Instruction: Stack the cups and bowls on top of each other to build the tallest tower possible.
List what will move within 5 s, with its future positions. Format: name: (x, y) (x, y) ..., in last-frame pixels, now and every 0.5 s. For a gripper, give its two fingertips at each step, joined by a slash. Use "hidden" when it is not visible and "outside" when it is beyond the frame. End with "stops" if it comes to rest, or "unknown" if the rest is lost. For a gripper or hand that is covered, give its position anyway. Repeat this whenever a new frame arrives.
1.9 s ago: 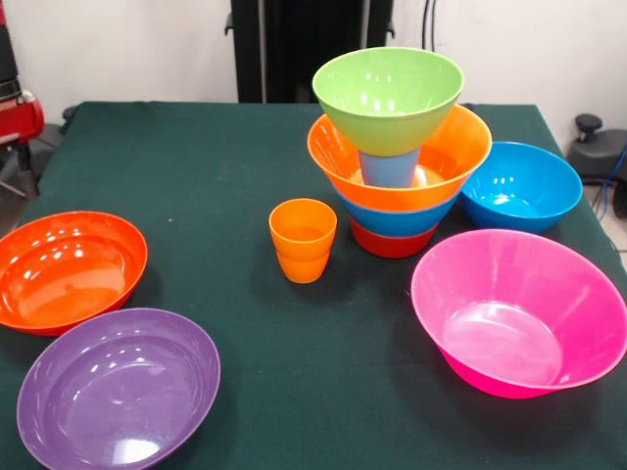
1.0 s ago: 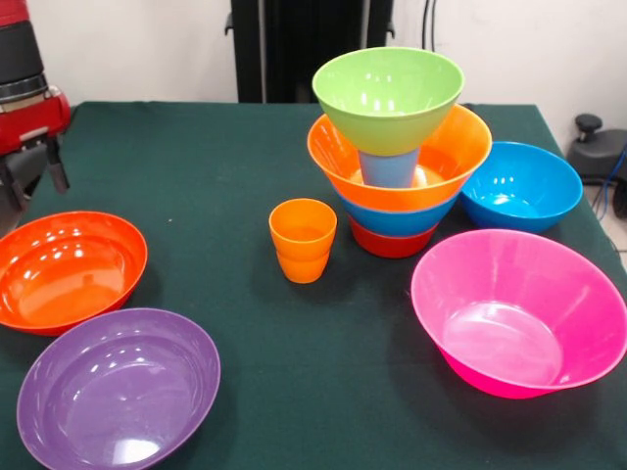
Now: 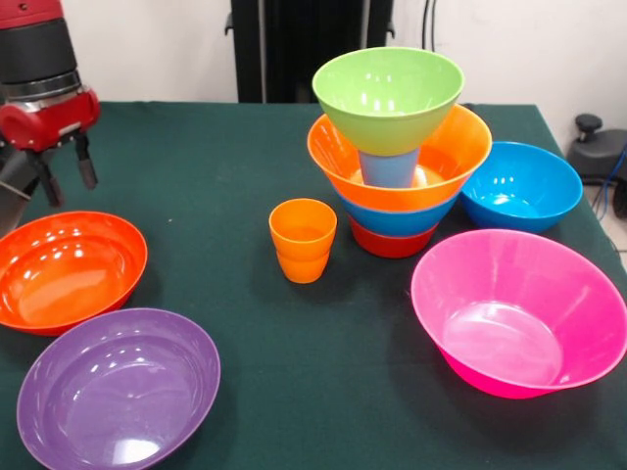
shallow red-orange bowl: (63, 272) (63, 272) (63, 267) (63, 256) (68, 246) (61, 258) (58, 266) (58, 266) (58, 266) (58, 266) (69, 272)
gripper: (93, 187)/(68, 201) (107, 195)/(88, 209) (130, 205)/(115, 219) (145, 209)/(130, 224) (155, 213)/(140, 228) (149, 212)/(132, 227) (128, 212)/(110, 226) (123, 215)/(104, 229) (120, 218)/(100, 232) (125, 227)/(104, 241) (137, 235)/(124, 245)

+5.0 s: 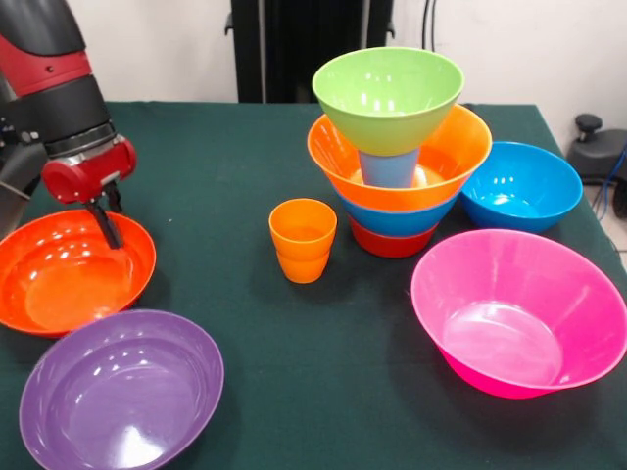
shallow red-orange bowl: (71, 272) (62, 281) (33, 271) (6, 207) (39, 142) (89, 112) (86, 71) (75, 27) (156, 18) (262, 18) (299, 17)
gripper: (130, 240)/(127, 242) (115, 242)/(115, 242) (86, 221)/(86, 221) (61, 154)/(61, 154) (98, 105)/(98, 105) (152, 80)/(152, 80) (149, 35)/(149, 35) outside outside outside outside

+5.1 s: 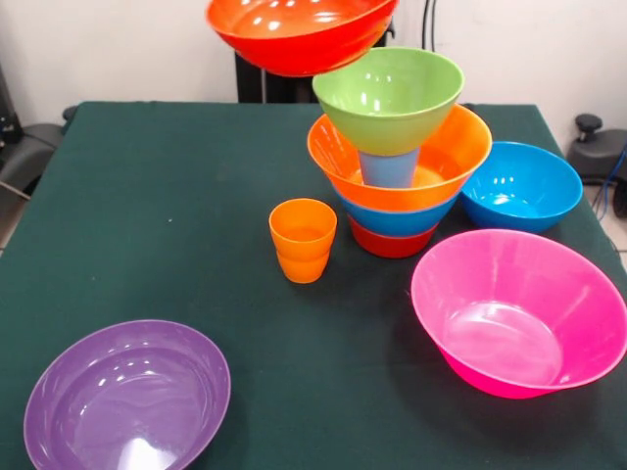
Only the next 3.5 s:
shallow red-orange bowl: (303, 17) (354, 12) (368, 23) (375, 33) (377, 40) (378, 46) (368, 54) (375, 55)
gripper: outside outside outside (430, 11)/(430, 11) (439, 17)/(439, 17) (437, 23)/(437, 23) (428, 35)/(428, 35) (432, 36)/(432, 36)

